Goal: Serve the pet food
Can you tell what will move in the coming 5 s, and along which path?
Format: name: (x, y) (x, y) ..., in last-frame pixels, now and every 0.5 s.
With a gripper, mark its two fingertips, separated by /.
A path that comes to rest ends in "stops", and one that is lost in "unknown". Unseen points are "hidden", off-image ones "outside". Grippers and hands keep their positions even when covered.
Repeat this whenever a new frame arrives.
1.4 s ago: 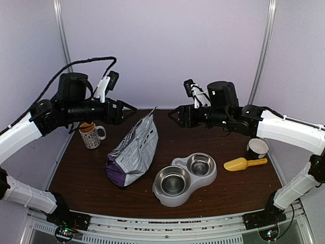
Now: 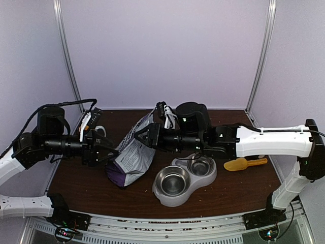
left gripper: (119, 154)/(118, 151) (120, 154)/(119, 151) (121, 155)/(119, 150) (122, 155)/(121, 149) (125, 147)/(124, 144) (130, 142)/(129, 140) (131, 144)/(130, 142) (131, 145)/(130, 143) (129, 144)/(128, 143) stops
right gripper: (134, 136)/(136, 133) (132, 137)/(134, 134) (131, 138)/(133, 136) (131, 139)/(132, 137) (131, 140)/(132, 137) (131, 139)/(133, 138) (132, 140)/(133, 138) (132, 140)/(133, 138) (131, 138)/(132, 136) (129, 139)/(131, 137) (127, 139)/(129, 137)

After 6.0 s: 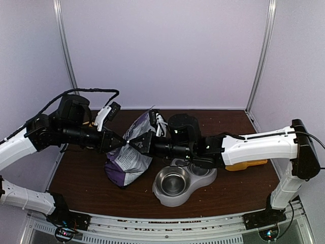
right gripper: (128, 143)/(129, 141) (128, 143)/(129, 141) (126, 144)/(128, 142) (125, 141)/(126, 139) (124, 139)/(126, 136) (124, 138)/(126, 136) (124, 139)/(125, 137) (123, 140)/(124, 139) (122, 140)/(123, 138) stops

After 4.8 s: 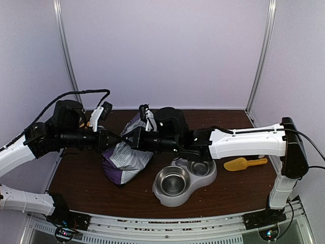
left gripper: (122, 140)/(122, 138) (121, 139)/(120, 138) (120, 137)/(119, 136) (126, 135)/(125, 133) (134, 136)/(132, 133) (142, 135)/(139, 131) (145, 128)/(142, 124) (145, 129)/(143, 126) (145, 130)/(143, 128) (142, 130)/(141, 128) (141, 130)/(140, 128)
right gripper: (121, 138)/(122, 136) (121, 138)/(122, 136) (123, 140)/(124, 138) (133, 146)/(134, 144) (139, 144)/(140, 142) (140, 137)/(142, 134) (140, 136)/(142, 134) (140, 137)/(142, 134) (140, 138)/(142, 136) (141, 137)/(143, 135) (145, 131)/(147, 128)

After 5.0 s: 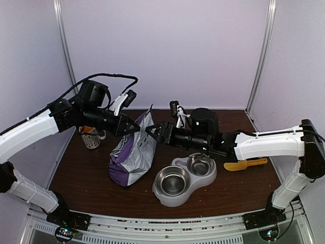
left gripper: (141, 130)/(140, 128) (144, 133)/(143, 131) (144, 132)/(143, 131) (144, 132)/(143, 131) (144, 132)/(143, 131) (141, 131)/(140, 130) (138, 130)/(137, 129) (136, 127)/(135, 125) (133, 123)/(132, 121) (131, 120)/(130, 118) (130, 119)/(129, 118)
right gripper: (145, 131)/(147, 128) (149, 126)/(151, 124) (146, 126)/(148, 124) (145, 127)/(146, 125) (144, 129)/(145, 127) (141, 128)/(142, 126) (137, 127)/(139, 125) (144, 141)/(145, 138) (149, 142)/(151, 139) (149, 137)/(151, 135) (140, 138)/(142, 136)

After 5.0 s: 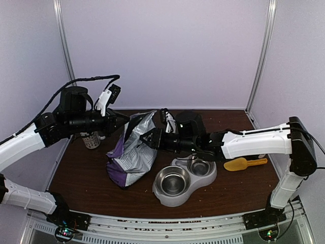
purple and silver pet food bag: (133, 149) (133, 149) (129, 146) (129, 146) (133, 150) (132, 150) (130, 148) (130, 147) (128, 143) (121, 129) (125, 133)
left gripper: (130, 119)/(129, 118) (130, 119)/(129, 118) (121, 112)/(119, 110) (120, 108)/(116, 105) (131, 112)/(123, 107) (137, 130)/(132, 125) (126, 126)/(123, 124) (123, 125)/(121, 123) (117, 119)/(114, 118) (118, 107)/(116, 105) (124, 113)/(122, 111)
right gripper: (140, 138)/(141, 136) (139, 136)/(140, 133) (142, 116)/(144, 113) (146, 109)/(149, 106) (149, 122)/(154, 116) (157, 125)/(160, 122) (146, 127)/(150, 123) (134, 125)/(139, 121) (137, 120)/(139, 118) (143, 102)/(145, 100) (144, 116)/(146, 114)

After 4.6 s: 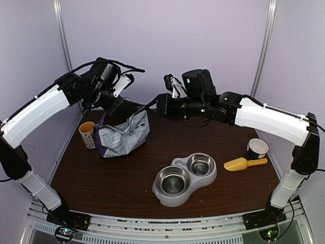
purple and silver pet food bag: (122, 129) (126, 135) (129, 140) (133, 143) (137, 146) (136, 147) (138, 148) (142, 151) (143, 154) (141, 155) (139, 155)
left gripper: (119, 106)/(116, 104) (126, 115)/(124, 113) (133, 125)/(131, 123) (140, 129)/(138, 127) (146, 131)/(144, 129) (148, 135)/(147, 133) (149, 136)/(148, 134) (152, 139)/(150, 137) (153, 144)/(151, 142) (150, 145)/(149, 143) (148, 146)/(147, 144)
right gripper: (145, 108)/(147, 106) (144, 119)/(146, 117) (142, 130)/(145, 128) (147, 139)/(149, 137) (153, 147)/(155, 145) (148, 145)/(150, 143) (153, 150)/(155, 148) (162, 161)/(164, 158) (164, 164)/(166, 162) (153, 161)/(156, 157) (141, 158)/(146, 153)

